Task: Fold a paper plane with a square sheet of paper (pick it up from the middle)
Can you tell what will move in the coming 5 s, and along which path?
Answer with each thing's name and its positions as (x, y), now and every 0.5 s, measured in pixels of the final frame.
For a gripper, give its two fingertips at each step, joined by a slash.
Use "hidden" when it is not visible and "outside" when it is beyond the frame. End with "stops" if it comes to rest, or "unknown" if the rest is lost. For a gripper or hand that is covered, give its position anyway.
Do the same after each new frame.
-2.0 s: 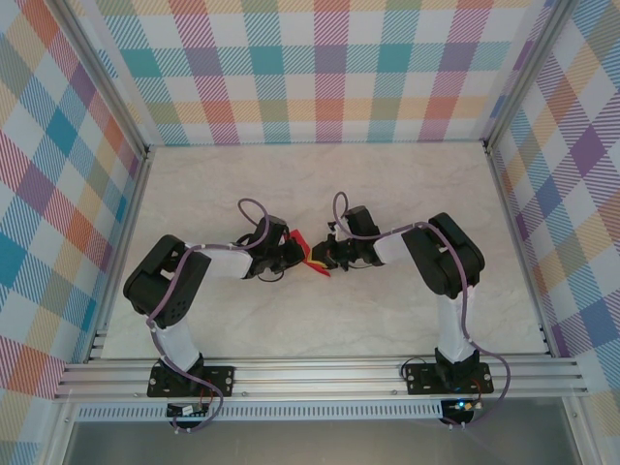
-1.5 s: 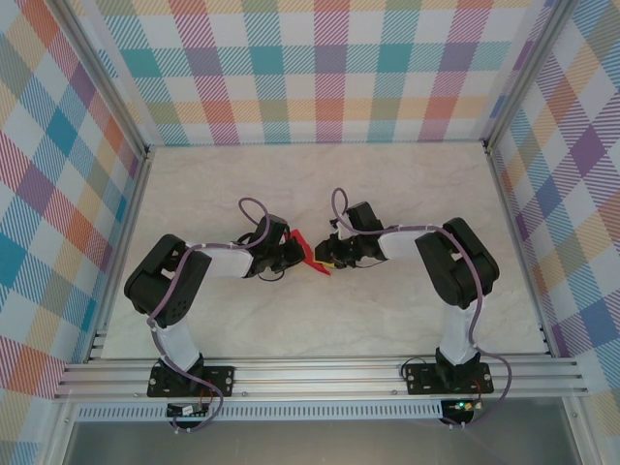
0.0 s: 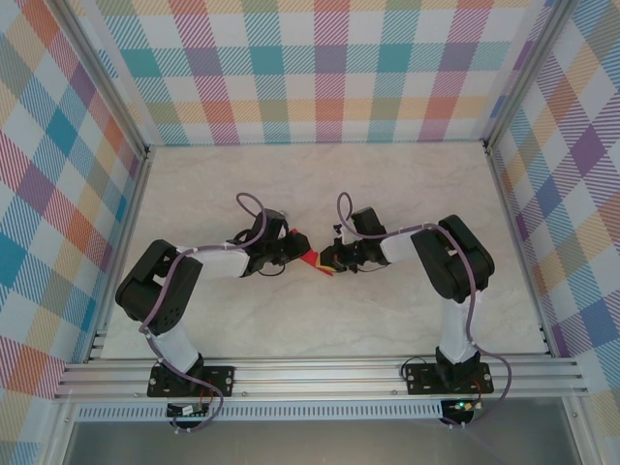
robot's right gripper: (318, 265)/(318, 265) (318, 264)/(318, 264) (318, 264)/(318, 264) (319, 260)/(322, 263) (320, 262)/(325, 265) (322, 267)/(323, 268) (323, 268)/(326, 269) (329, 272)/(329, 272) (324, 265)/(330, 266) stops

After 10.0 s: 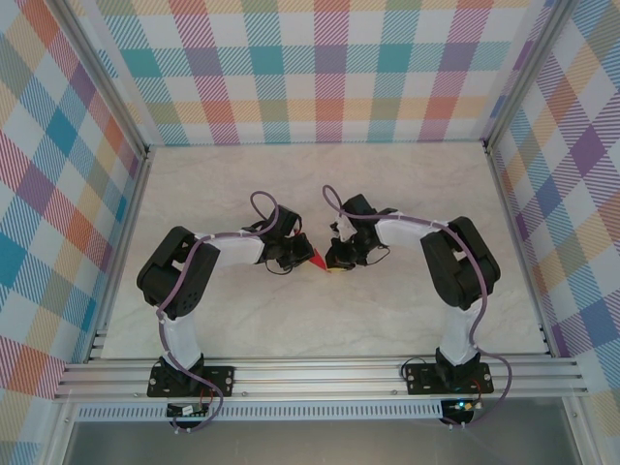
robot's left gripper: (309, 257)/(311, 256) (309, 257)/(311, 256) (309, 257)/(311, 256) (308, 256)/(311, 255) (296, 248)/(299, 246) (280, 239)/(283, 237) (260, 230)/(264, 228) (262, 237)/(279, 230) (286, 239)/(310, 235) (288, 244)/(301, 242) (287, 251)/(288, 251)
robot's right gripper: (327, 268)/(328, 268) (325, 275)/(326, 275) (319, 265)/(320, 265) (319, 266)/(319, 266) (319, 266)/(320, 266) (319, 266)/(320, 267) (317, 264)/(321, 265) (326, 236)/(347, 238) (352, 240)/(383, 246) stops

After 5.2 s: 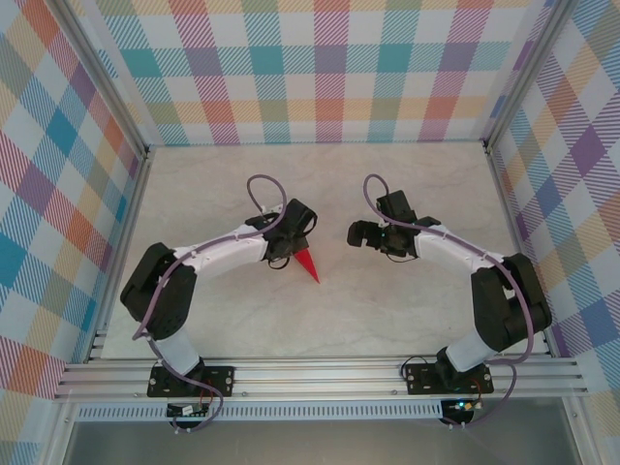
red paper plane: (300, 252) (310, 254) (320, 256) (326, 257) (326, 257) (326, 257) (326, 257) (326, 257) (325, 250) (323, 233) (321, 226)
robot's left gripper: (291, 243)/(291, 243) (318, 233)/(319, 233) (317, 251)/(317, 251) (315, 251)/(315, 251) (315, 251)/(316, 251) (315, 251)/(316, 251) (316, 251)/(316, 251) (315, 250)/(316, 250) (293, 251)/(305, 245) (262, 257)/(281, 247) (259, 259)/(279, 249)
robot's right gripper: (353, 238)/(384, 244) (353, 239)/(382, 246) (345, 249)/(362, 253) (327, 264)/(343, 265) (324, 269)/(339, 269) (321, 268)/(334, 268) (318, 271)/(333, 271) (326, 269)/(332, 269) (330, 263)/(332, 263) (327, 234)/(330, 234) (324, 236)/(328, 235)

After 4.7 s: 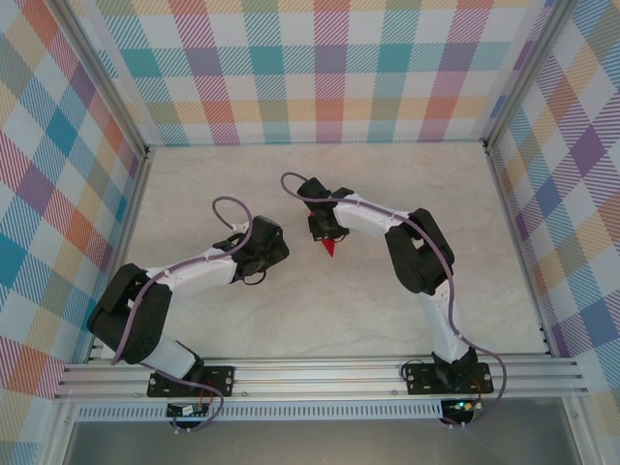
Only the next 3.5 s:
robot's left gripper: (259, 259)/(279, 248) (258, 260)/(278, 250) (244, 255)/(268, 244) (195, 235)/(228, 220) (170, 248)/(203, 233) (182, 247)/(215, 239) (192, 237)/(224, 232) (195, 233)/(226, 229)
robot's right gripper: (325, 233)/(328, 233) (322, 235)/(326, 234) (313, 212)/(336, 210) (374, 195)/(411, 195) (426, 232)/(461, 239) (414, 225)/(449, 228) (414, 220)/(447, 222) (411, 221)/(443, 223)

